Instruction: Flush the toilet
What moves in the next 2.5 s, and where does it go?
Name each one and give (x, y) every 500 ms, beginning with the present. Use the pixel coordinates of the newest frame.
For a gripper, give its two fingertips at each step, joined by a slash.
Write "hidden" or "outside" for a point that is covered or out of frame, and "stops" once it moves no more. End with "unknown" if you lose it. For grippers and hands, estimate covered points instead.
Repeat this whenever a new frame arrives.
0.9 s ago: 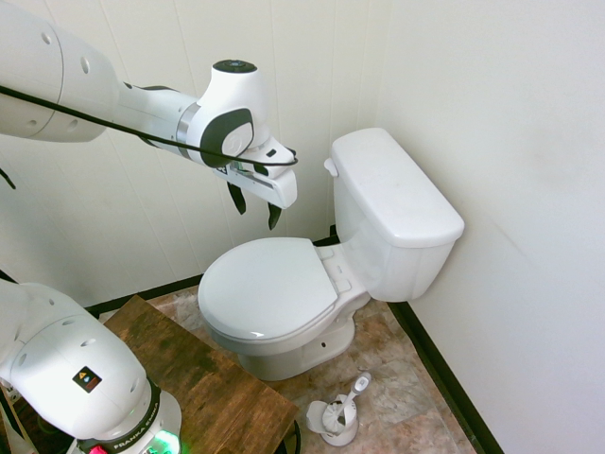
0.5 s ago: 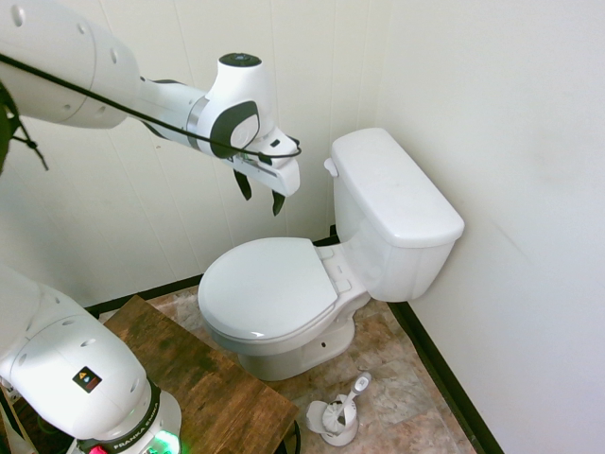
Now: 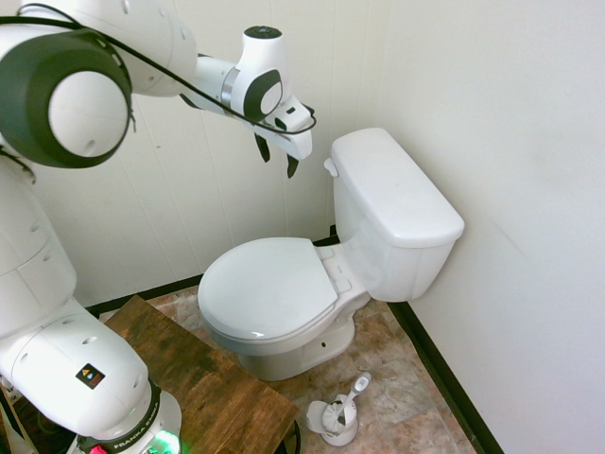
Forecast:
robot gripper: (267, 162)/(289, 178) (293, 146)/(311, 161) (309, 146)/(321, 158) (316, 150)/(324, 158) (321, 154)/(327, 159) (327, 158)/(329, 159)

